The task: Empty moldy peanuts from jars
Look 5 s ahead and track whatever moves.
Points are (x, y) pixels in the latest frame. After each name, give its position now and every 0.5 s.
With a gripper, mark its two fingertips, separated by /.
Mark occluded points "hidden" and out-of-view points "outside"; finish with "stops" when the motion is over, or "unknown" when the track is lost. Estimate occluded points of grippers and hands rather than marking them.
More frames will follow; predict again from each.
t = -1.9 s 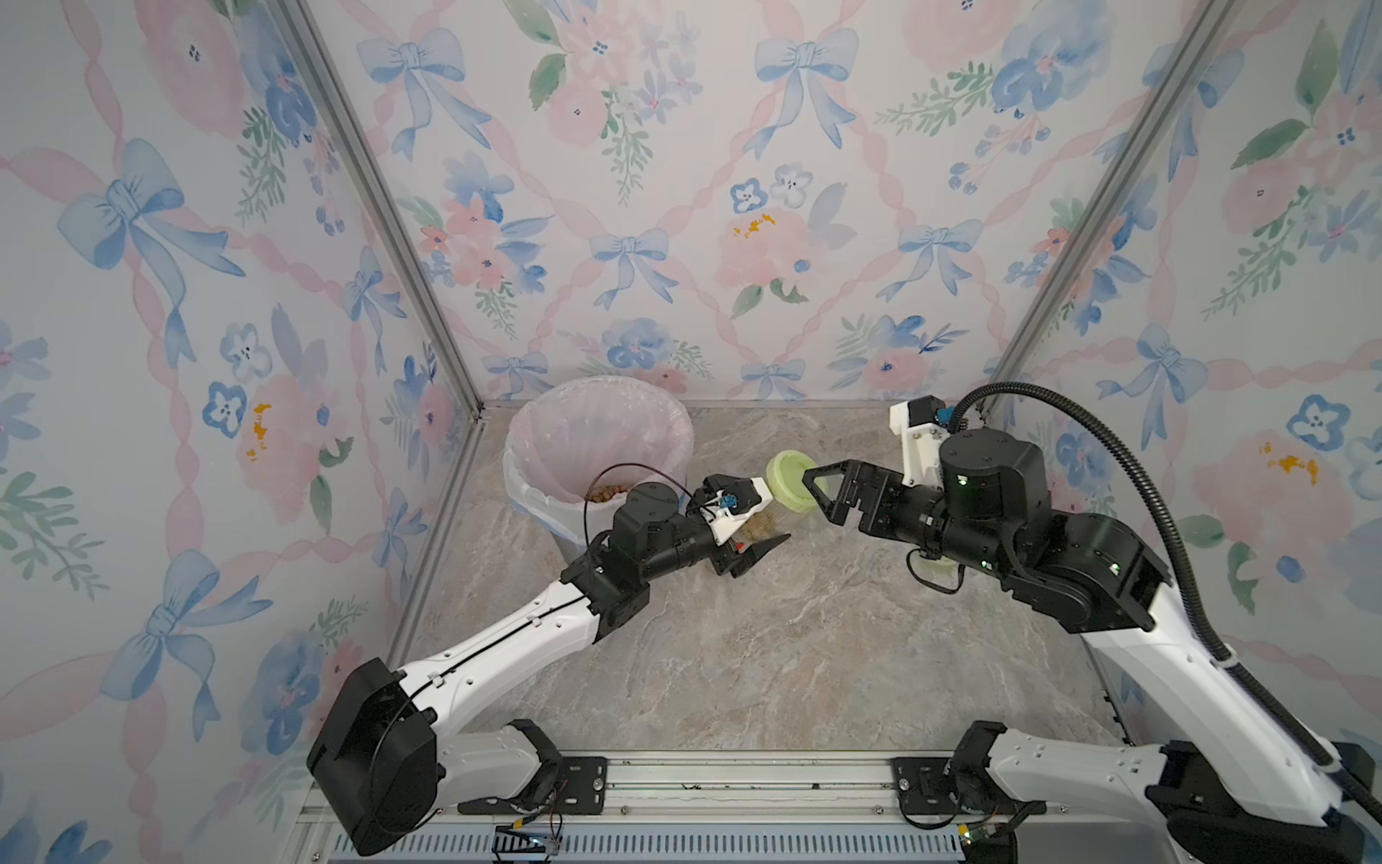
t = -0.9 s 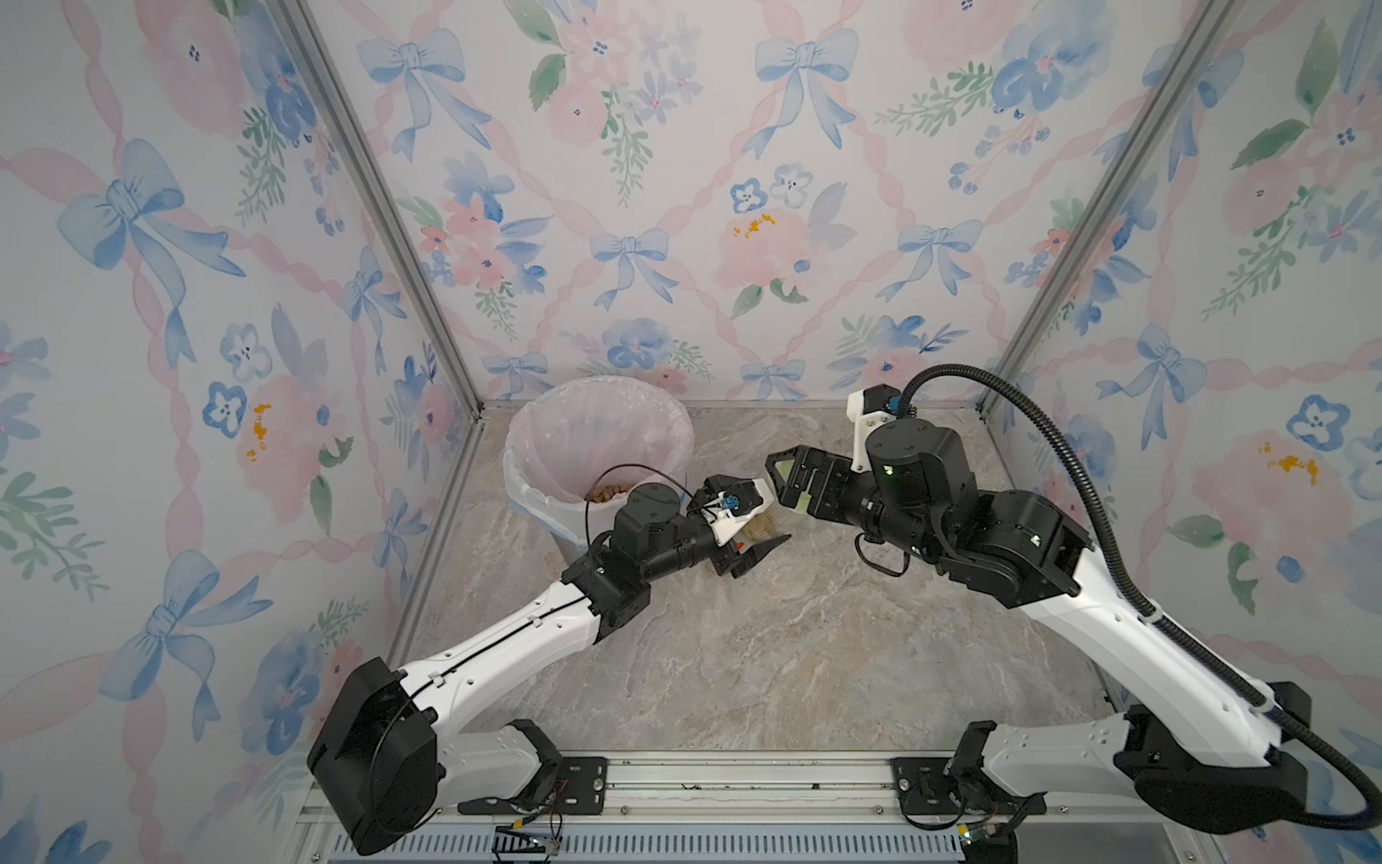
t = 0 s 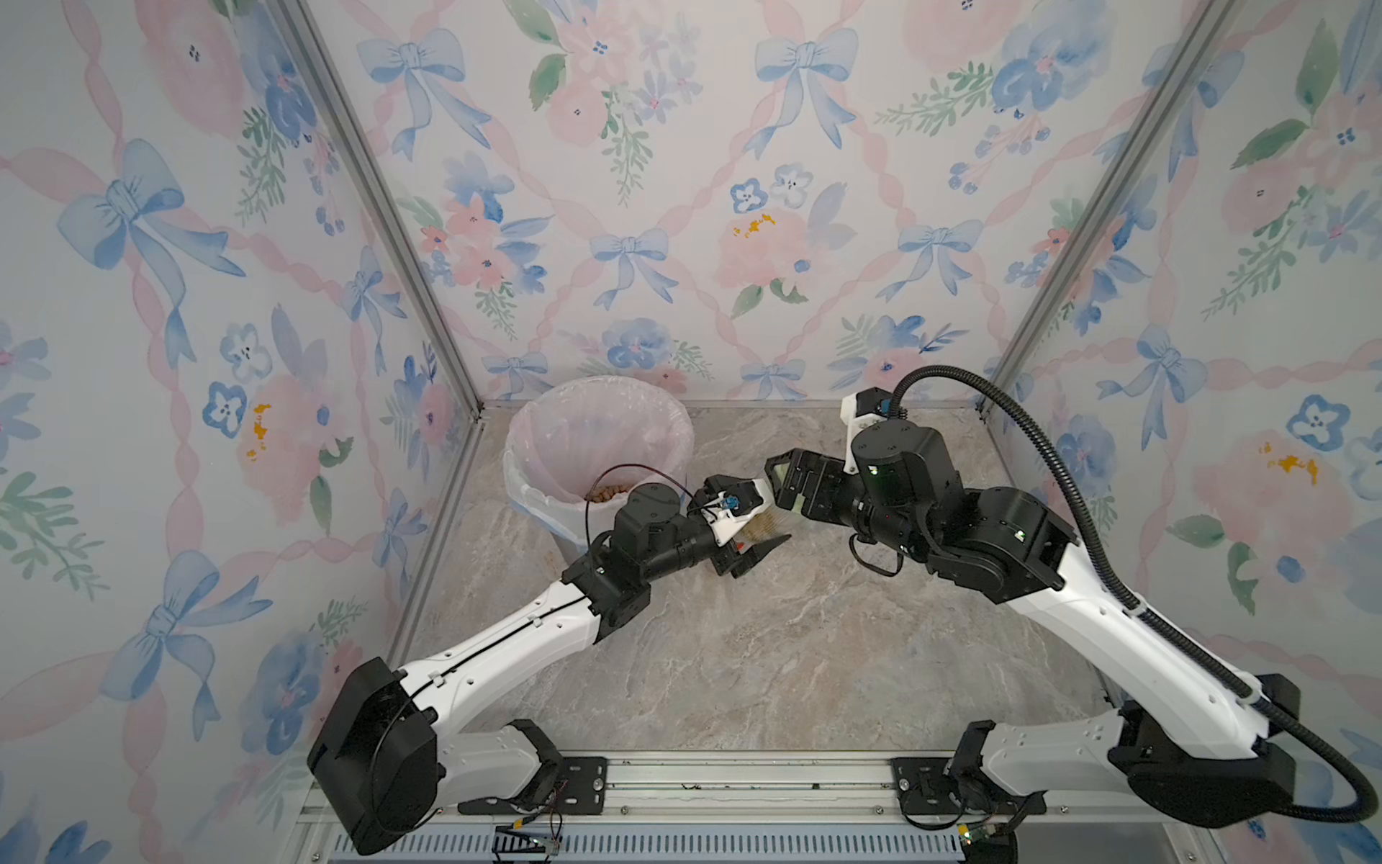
robot's right gripper: (768, 464)/(824, 478) (769, 469)/(820, 481) (771, 481)/(815, 475) (777, 506)/(805, 466) (783, 512)/(797, 468) (788, 519)/(799, 472) (792, 513)/(807, 464) (796, 520)/(813, 472) (805, 523)/(824, 476) (822, 543)/(845, 497) (844, 473)/(887, 474)

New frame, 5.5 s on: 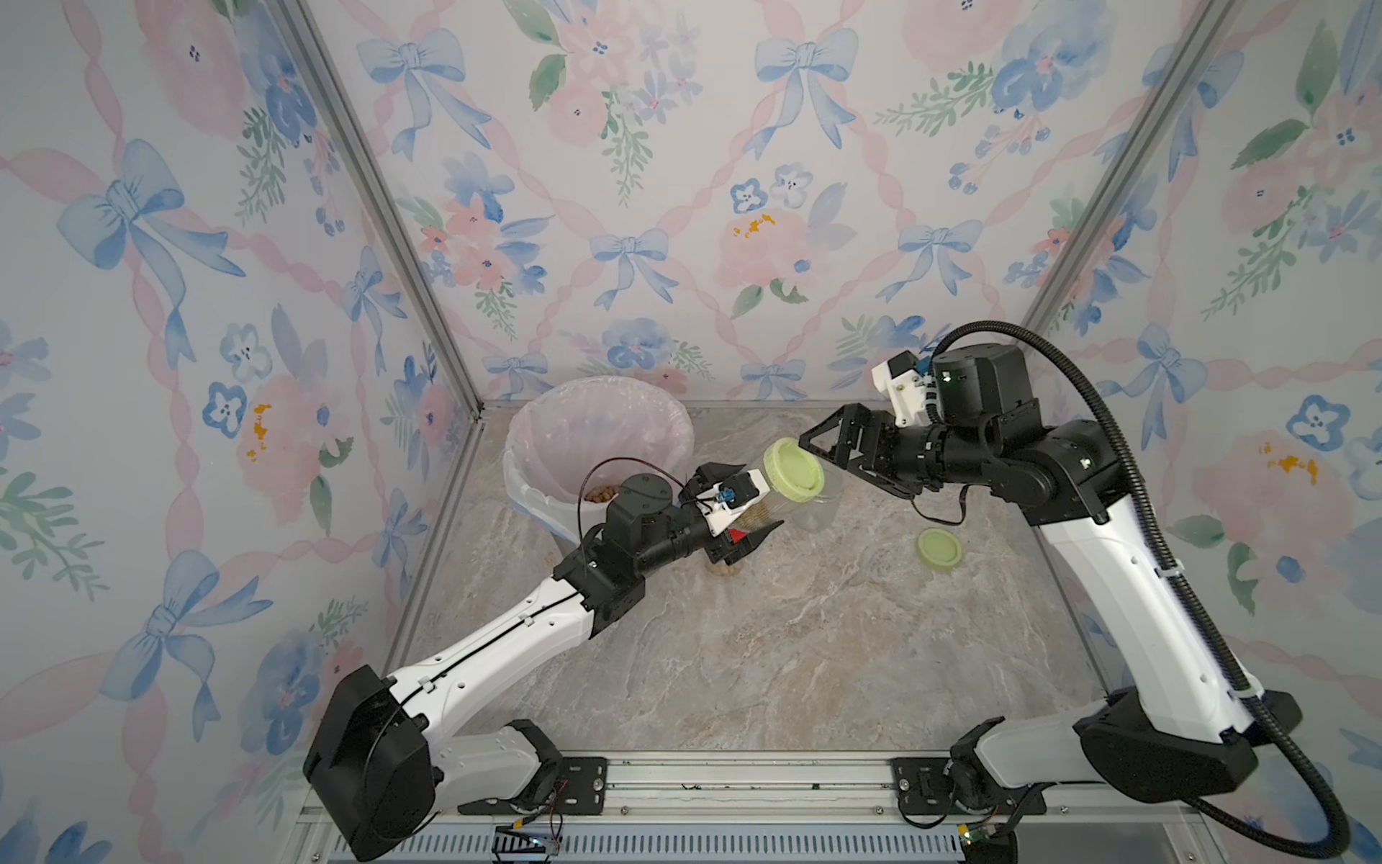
robot's right gripper: (802, 441)/(848, 465) (791, 445)/(840, 468) (777, 452)/(828, 472) (766, 459)/(819, 474) (770, 463)/(817, 473) (771, 473)/(810, 466) (773, 485)/(800, 459) (776, 503)/(792, 462) (782, 503)/(799, 461) (793, 510)/(811, 467) (796, 501)/(816, 458)

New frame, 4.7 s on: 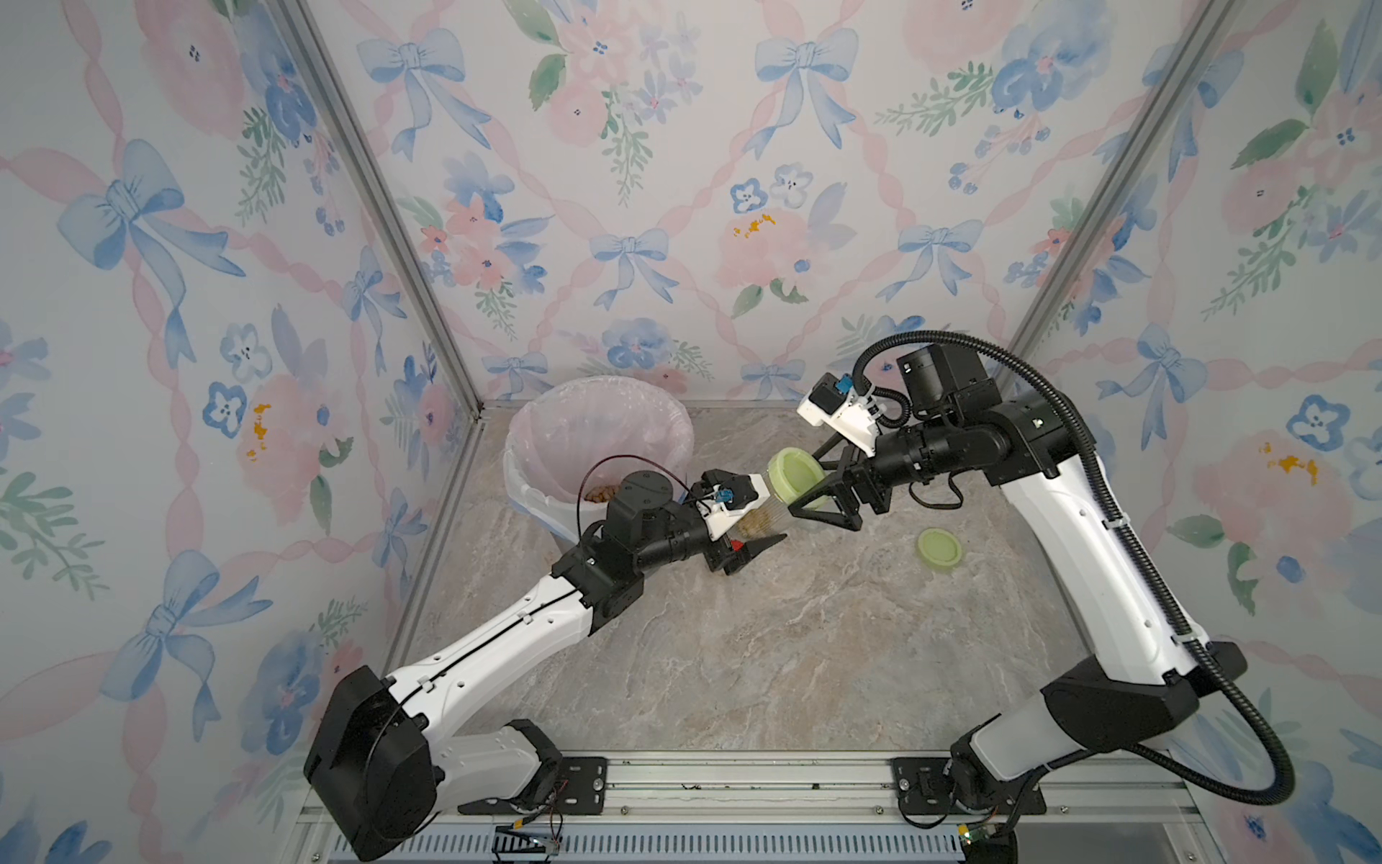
robot's right gripper: (792, 509)/(810, 465) (801, 497)/(825, 456) (823, 435)/(859, 440) (783, 448)/(829, 474) (779, 454)/(828, 477) (769, 461)/(822, 480) (764, 464)/(817, 480) (765, 468)/(813, 478) (774, 467)/(817, 472) (780, 465)/(821, 471) (781, 456)/(826, 465)

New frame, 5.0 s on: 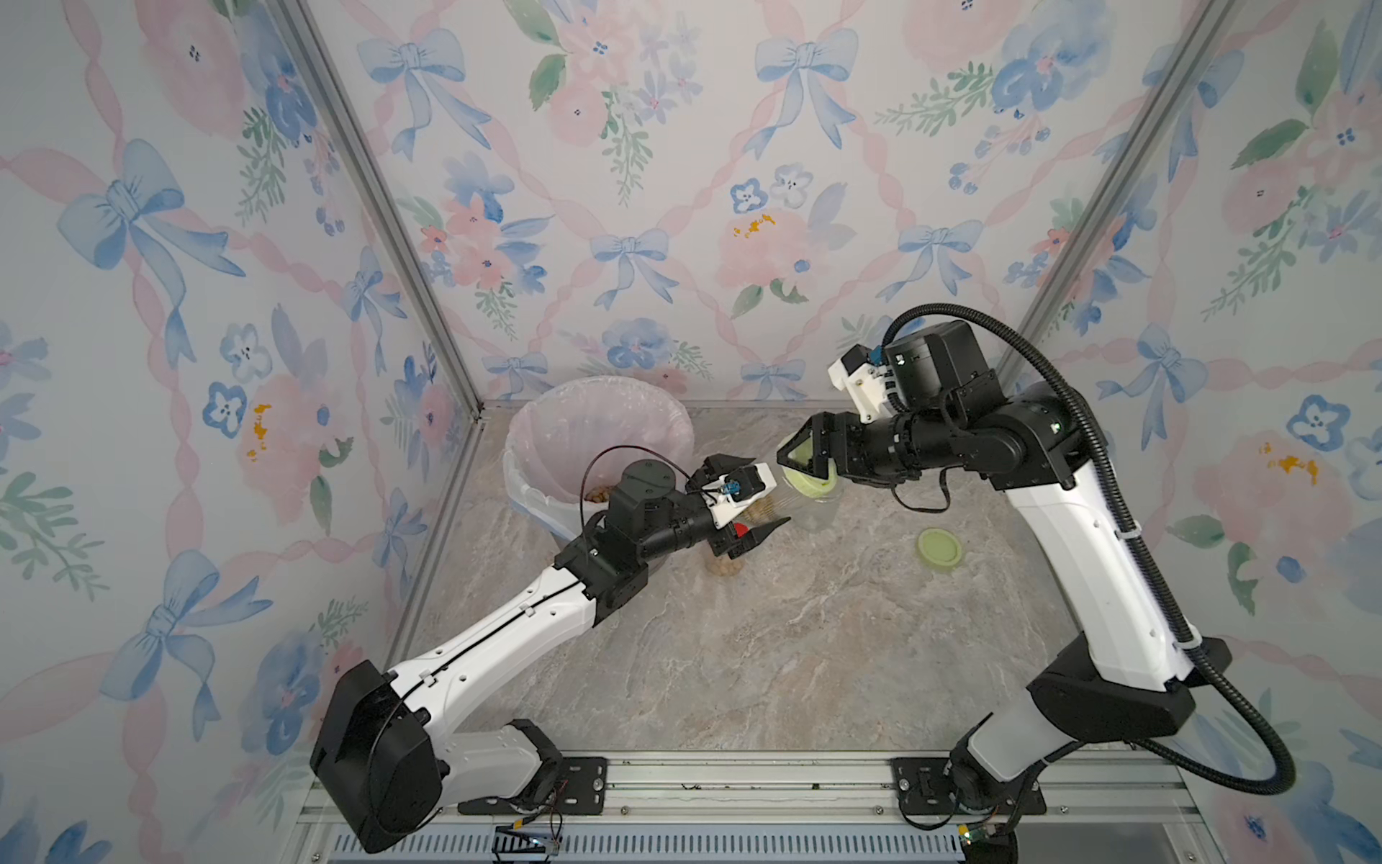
clear peanut jar: (769, 495) (770, 493) (770, 495) (769, 499) (766, 498) (760, 497) (756, 523) (754, 563) (752, 580) (756, 587) (758, 592)
green jar lid: (808, 467) (808, 463) (819, 521) (839, 619) (914, 712) (897, 724) (888, 727) stops
robot's left gripper: (760, 464)/(784, 516) (761, 461)/(786, 514) (763, 465)/(787, 518) (759, 477)/(782, 528) (756, 476)/(778, 527) (751, 471)/(774, 523) (730, 496)/(758, 543) (742, 551)/(769, 598) (748, 565)/(776, 612) stops
robot's right gripper: (781, 456)/(826, 465) (786, 461)/(826, 456) (786, 473)/(822, 454) (807, 473)/(841, 442) (828, 471)/(865, 458) (866, 461)/(906, 469) (863, 497)/(901, 512) (806, 526)/(834, 518) (778, 559)/(809, 544) (759, 576)/(789, 560) (750, 576)/(777, 562)

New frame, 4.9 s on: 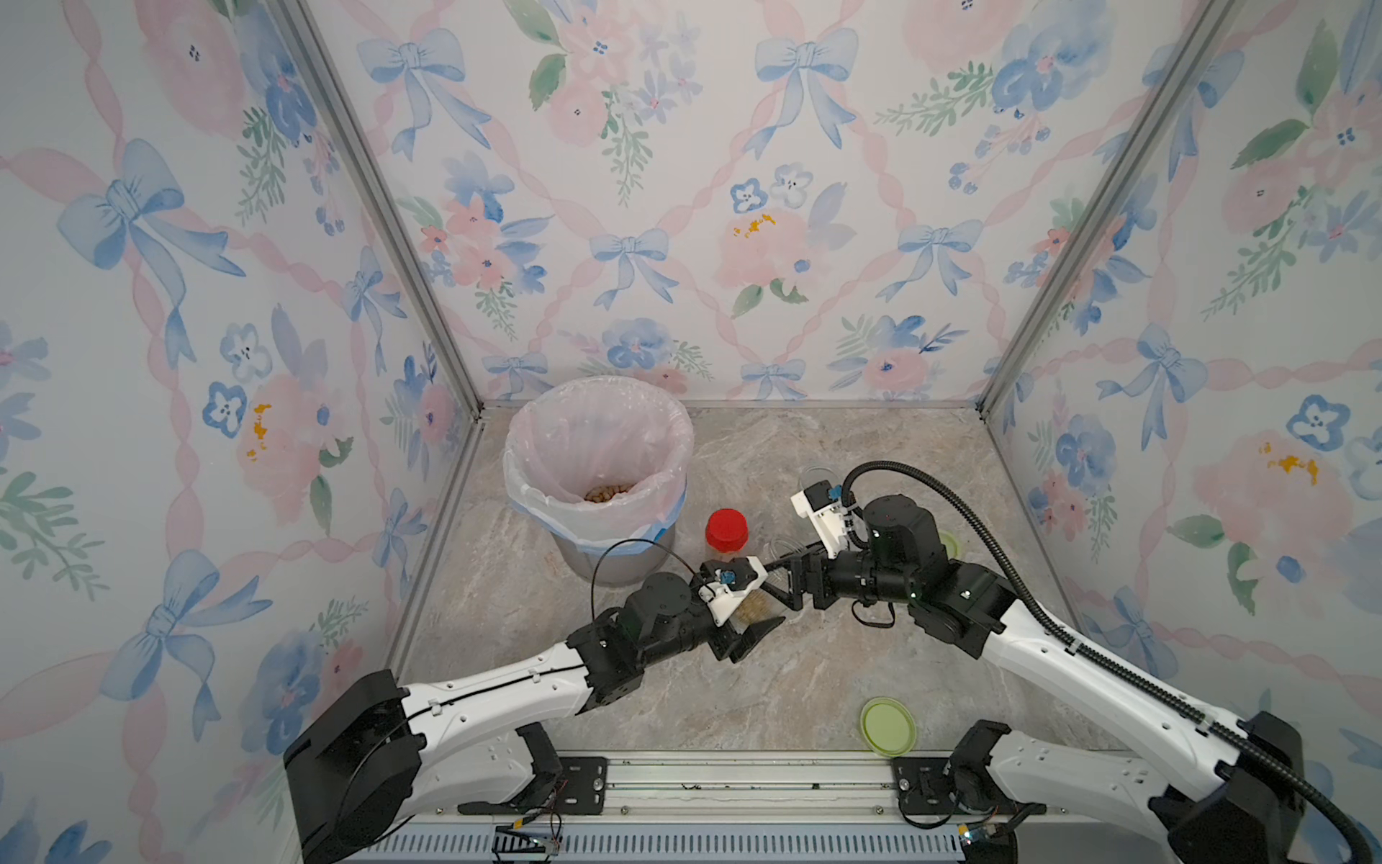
clear peanut jar: (758, 592) (758, 592) (756, 592) (748, 592) (743, 581) (736, 564) (732, 557) (732, 537) (704, 489) (627, 406) (585, 431)
robot's left gripper: (752, 571)/(781, 617) (749, 577)/(778, 621) (749, 575)/(778, 619) (737, 571)/(767, 617) (729, 554)/(760, 600) (723, 536)/(755, 583) (718, 530)/(750, 576) (721, 506)/(755, 553) (691, 479)/(729, 522) (584, 392)/(635, 427) (540, 404)/(571, 448)
robot's right gripper: (751, 575)/(778, 562) (744, 581)/(774, 566) (742, 580)/(773, 563) (733, 579)/(764, 560) (738, 559)/(777, 538) (737, 534)/(769, 519) (712, 535)/(750, 515) (721, 507)/(765, 484) (784, 418)/(828, 414) (821, 407)/(860, 417) (829, 426)/(864, 442)

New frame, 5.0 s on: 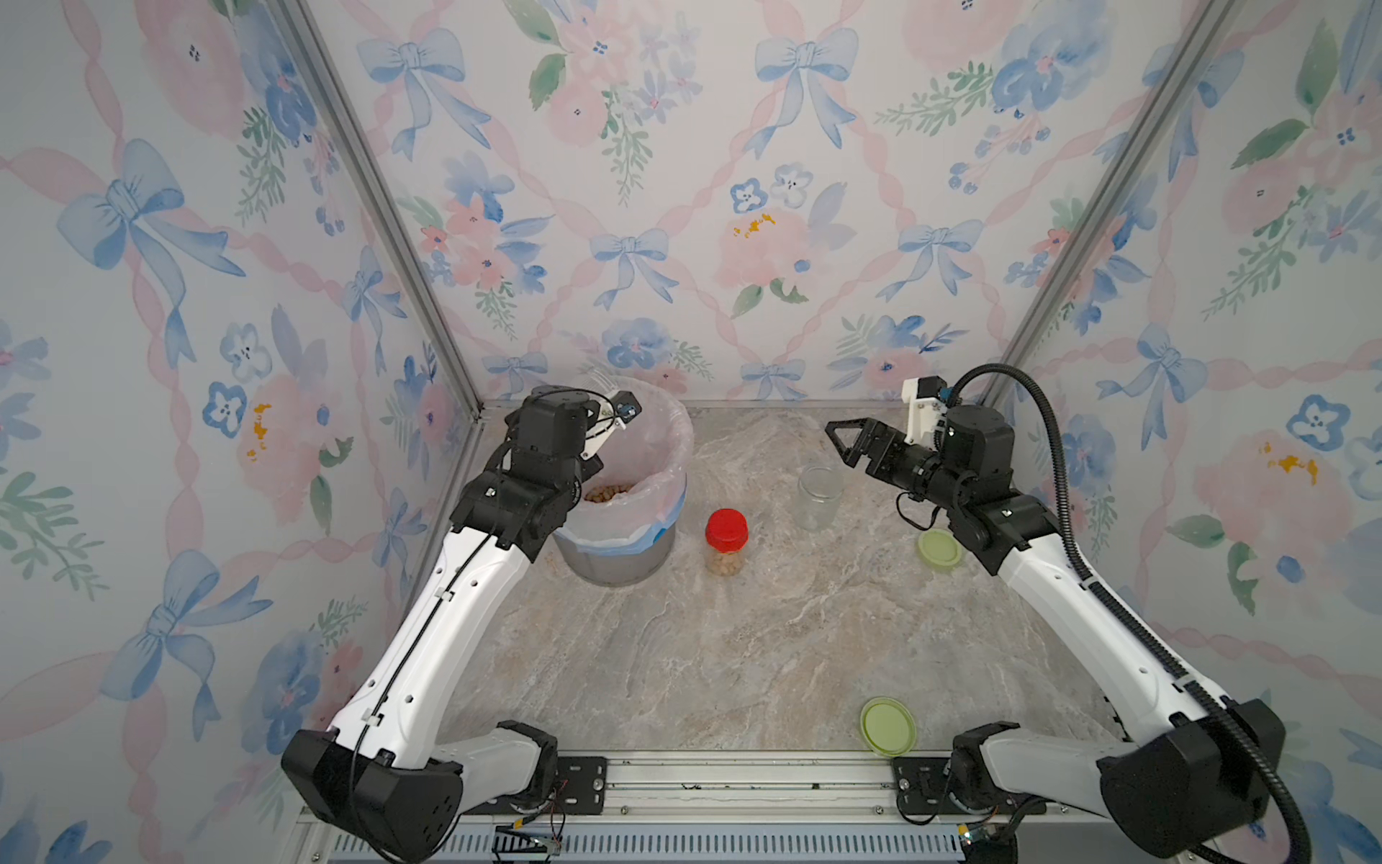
clear peanut jar: (585, 430) (589, 448) (598, 451) (598, 457) (615, 426) (684, 434) (771, 458) (796, 468) (809, 493) (817, 500) (832, 515)
robot's left gripper: (540, 403)/(573, 447) (541, 408)/(550, 457) (554, 396)/(552, 447) (559, 407)/(553, 458) (585, 377)/(594, 429) (720, 390)/(747, 442) (747, 452)/(782, 491) (769, 459)/(806, 500) (791, 478)/(826, 520) (802, 480)/(836, 522) (828, 487)/(861, 536)
robot's right gripper: (829, 426)/(864, 443) (827, 438)/(859, 456) (824, 437)/(853, 456) (826, 433)/(854, 453) (820, 435)/(847, 453) (819, 439)/(834, 448) (832, 458)/(844, 465) (807, 469)/(825, 474) (797, 460)/(818, 467) (804, 464)/(829, 468) (823, 474)/(858, 475)

